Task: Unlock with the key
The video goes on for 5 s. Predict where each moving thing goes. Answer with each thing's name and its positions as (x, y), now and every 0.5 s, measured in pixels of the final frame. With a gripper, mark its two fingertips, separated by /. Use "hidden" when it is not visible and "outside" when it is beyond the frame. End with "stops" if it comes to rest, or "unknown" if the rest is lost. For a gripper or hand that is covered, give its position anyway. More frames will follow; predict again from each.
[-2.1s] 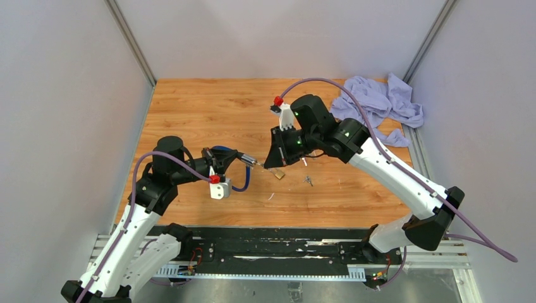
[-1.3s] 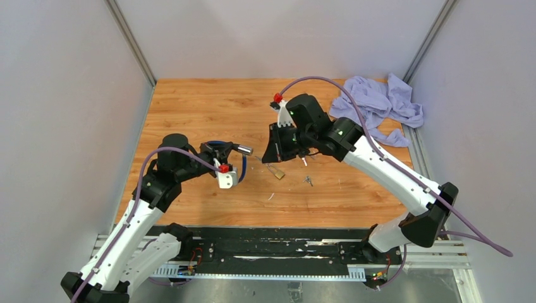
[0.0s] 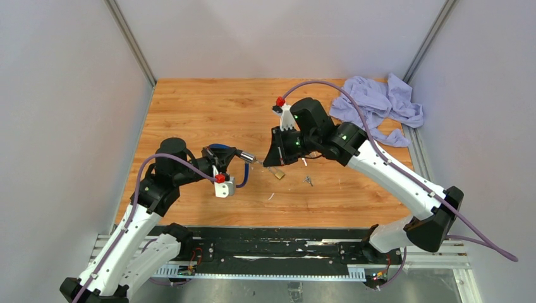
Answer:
robot's right gripper: (265, 163)/(265, 163) (264, 162)/(265, 162) (264, 162)/(264, 162) (263, 163)/(263, 163) (262, 164)/(262, 164) (261, 165)/(262, 165) (261, 163)/(262, 163) (262, 163)/(262, 163) (259, 165)/(260, 165) (259, 164)/(261, 164) (257, 158)/(270, 153)

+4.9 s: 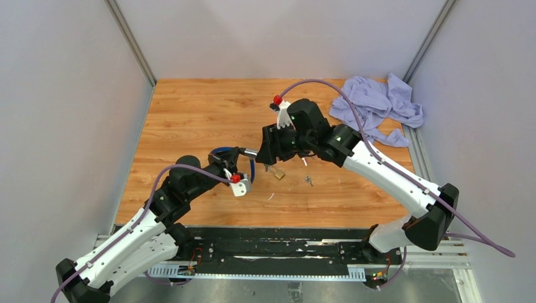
blue cable lock: (233, 167) (234, 167) (246, 158) (249, 156) (250, 154) (259, 159) (263, 165) (265, 168) (265, 171) (264, 174) (260, 176)
cable lock keys on a ring: (264, 162) (265, 158) (270, 141) (270, 135) (270, 129) (268, 131) (270, 137) (272, 143) (271, 145) (267, 148) (270, 151)
robot's left gripper: (239, 149)/(239, 150) (240, 149)/(240, 150) (242, 137)/(242, 137) (242, 133)/(243, 134) (242, 131)/(243, 131) (238, 128)/(248, 144) (246, 139)/(253, 157) (255, 147)/(258, 161) (252, 145)/(256, 163) (251, 151)/(254, 167) (251, 159)/(252, 160)
robot's right gripper: (257, 159)/(268, 154) (264, 152)/(280, 144) (272, 163)/(285, 155) (264, 161)/(271, 154) (263, 159)/(264, 157) (270, 163)/(270, 162) (274, 168)/(275, 167) (276, 173)/(277, 172) (276, 175)/(277, 174) (275, 178)/(276, 176) (273, 183)/(275, 177)

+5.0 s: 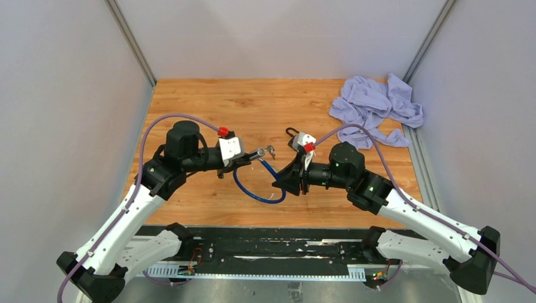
blue cable lock: (260, 177) (252, 173) (252, 176) (252, 177) (251, 178) (250, 179) (247, 179) (245, 179) (243, 180) (241, 185) (242, 185)
cable lock keys on a ring: (271, 151) (269, 153) (268, 156) (268, 158) (268, 160) (268, 161) (267, 163) (265, 166) (265, 169) (264, 175) (264, 174)
robot's left gripper: (251, 159)/(251, 160) (246, 157)/(246, 159) (246, 159)/(247, 161) (246, 160)/(247, 162) (246, 160)/(247, 163) (246, 162)/(246, 165) (243, 162)/(244, 164) (241, 163)/(242, 165) (241, 163)/(241, 165) (242, 168)/(242, 171) (240, 168)/(240, 171)
robot's right gripper: (272, 183)/(275, 176) (274, 173)/(279, 160) (273, 153)/(277, 145) (268, 155)/(269, 152) (269, 153)/(269, 153) (268, 154)/(268, 154) (267, 160)/(267, 160) (267, 160)/(267, 160) (266, 163)/(266, 162) (263, 170)/(263, 170) (261, 170)/(261, 170)

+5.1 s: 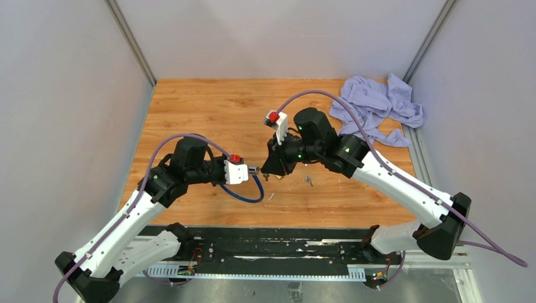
blue cable lock: (242, 184) (243, 182) (242, 184) (242, 185) (242, 185) (240, 186) (236, 182) (233, 168) (235, 165) (259, 169) (254, 163)
cable lock keys on a ring: (264, 173) (265, 171) (265, 174) (264, 175) (265, 174) (263, 175) (260, 173) (256, 169) (255, 165) (261, 158) (254, 140)
robot's left gripper: (242, 166)/(242, 169) (241, 164)/(241, 167) (242, 168)/(242, 170) (242, 168)/(242, 170) (242, 168)/(242, 170) (241, 168)/(242, 171) (238, 166)/(238, 169) (233, 151)/(233, 154) (232, 150)/(233, 152) (241, 151)/(241, 154) (231, 139)/(232, 141)
robot's right gripper: (261, 170)/(263, 168) (274, 173)/(279, 163) (265, 169)/(267, 165) (264, 168)/(265, 165) (264, 168)/(265, 168) (263, 169)/(263, 169) (259, 168)/(259, 168) (255, 163)/(255, 163) (256, 162)/(259, 164) (270, 165)/(275, 160) (277, 164)/(287, 158)

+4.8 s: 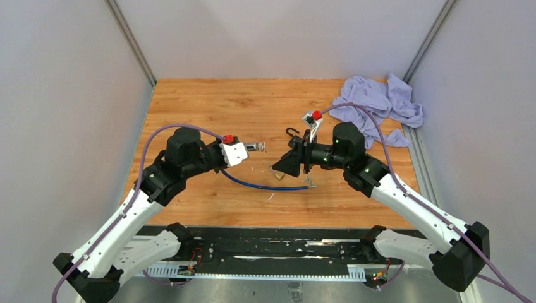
blue cable lock: (265, 167) (234, 154) (229, 151) (235, 152) (239, 153) stops
cable lock keys on a ring: (263, 147) (236, 127) (238, 122) (250, 123) (254, 117) (254, 113) stops
robot's left gripper: (240, 146)/(241, 149) (209, 125)/(210, 127) (210, 117)/(210, 120) (227, 118)/(228, 121) (234, 113)/(238, 133) (214, 100)/(230, 120) (200, 121)/(218, 138) (204, 127)/(220, 143) (213, 134)/(226, 149) (223, 142)/(234, 157) (222, 144)/(233, 159)
robot's right gripper: (273, 166)/(280, 158) (283, 163)/(295, 159) (290, 164)/(303, 161) (299, 163)/(319, 161) (304, 169)/(318, 169) (307, 178)/(317, 178) (308, 179)/(314, 179) (307, 180)/(309, 180) (301, 180)/(302, 180) (301, 181)/(307, 181) (303, 185)/(309, 186)

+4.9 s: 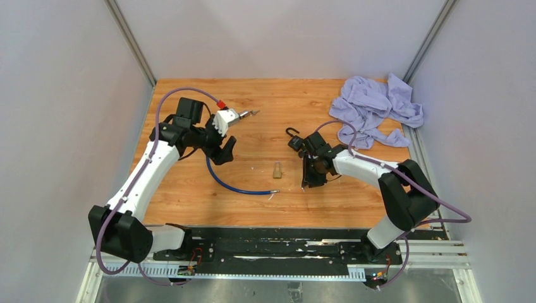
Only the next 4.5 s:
small silver keys: (304, 187) (303, 187) (303, 187) (304, 185) (300, 183) (285, 176) (260, 164) (250, 160) (244, 156) (238, 152)
robot's left gripper: (222, 144)/(233, 158) (221, 145)/(232, 160) (221, 146)/(232, 160) (221, 146)/(231, 160) (221, 149)/(230, 163) (227, 160)/(230, 180) (242, 163)/(242, 183) (245, 152)/(248, 167) (247, 155)/(248, 162) (244, 155)/(244, 155)
robot's right gripper: (303, 185)/(309, 186) (301, 184)/(307, 185) (302, 183)/(306, 184) (304, 183)/(304, 183) (301, 182)/(302, 182) (284, 172)/(284, 172) (256, 159)/(256, 159) (247, 156)/(247, 156) stops

